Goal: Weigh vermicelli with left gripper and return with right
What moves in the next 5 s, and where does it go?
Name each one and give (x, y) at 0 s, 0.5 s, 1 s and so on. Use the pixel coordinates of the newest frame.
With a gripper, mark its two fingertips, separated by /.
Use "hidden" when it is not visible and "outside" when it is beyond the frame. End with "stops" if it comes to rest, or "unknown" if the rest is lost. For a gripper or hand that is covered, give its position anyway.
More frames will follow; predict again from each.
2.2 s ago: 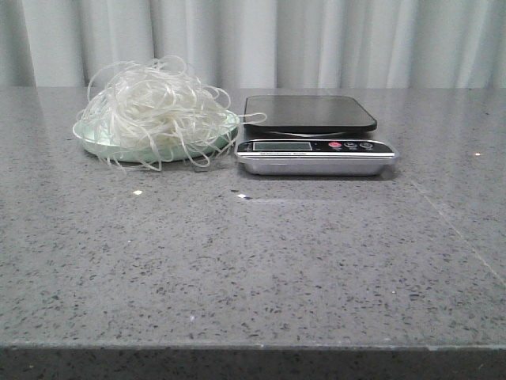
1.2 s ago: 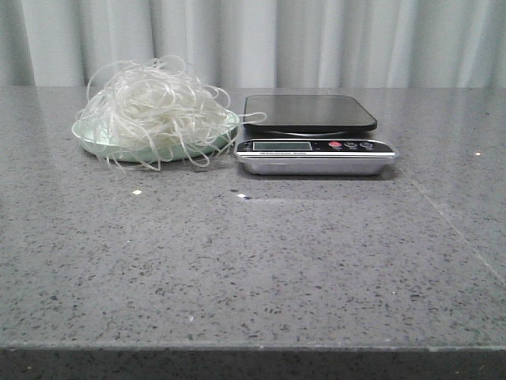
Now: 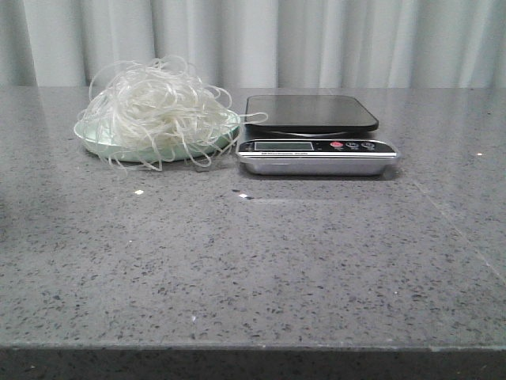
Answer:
white vermicelli bundle: (157, 111) (157, 116) (158, 116) (208, 91) (305, 77) (303, 82) stops
left gripper: outside outside (115, 99)/(186, 101) (183, 67)/(214, 67) (271, 50)/(311, 49) (259, 52)/(330, 54) outside outside outside outside outside

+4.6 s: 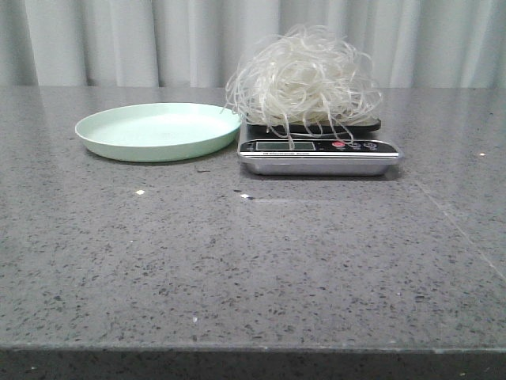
white vermicelli bundle: (301, 82) (301, 82) (301, 82) (301, 87) (301, 92) (238, 59) (169, 81) (151, 111) stops
right gripper: outside outside outside (262, 72)/(318, 65) (274, 79)/(314, 73) outside (121, 82)/(181, 83) outside outside outside outside

